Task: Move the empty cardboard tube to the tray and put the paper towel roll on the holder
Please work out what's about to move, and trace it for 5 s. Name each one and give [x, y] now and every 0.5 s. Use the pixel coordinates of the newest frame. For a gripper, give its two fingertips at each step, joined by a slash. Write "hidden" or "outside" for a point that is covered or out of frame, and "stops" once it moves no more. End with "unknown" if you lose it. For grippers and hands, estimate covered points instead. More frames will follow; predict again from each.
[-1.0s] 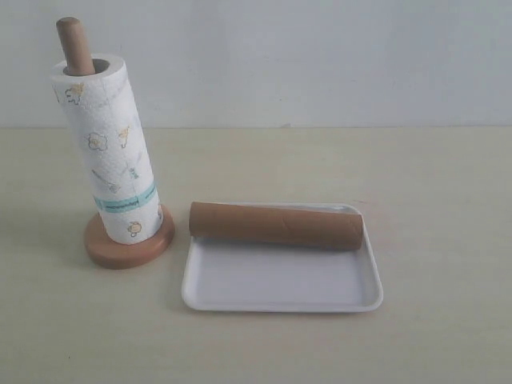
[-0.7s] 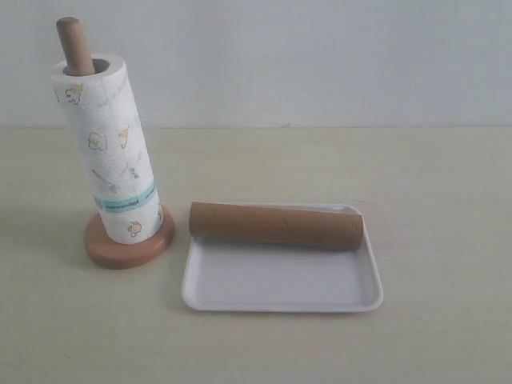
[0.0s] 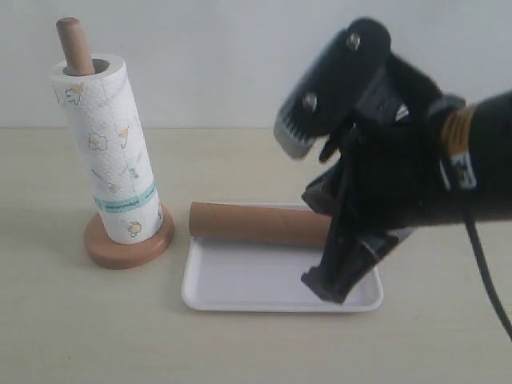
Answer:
robot's right gripper: [309, 200]/[309, 200] [380, 212]/[380, 212] [509, 221]/[509, 221] outside outside outside outside outside stops

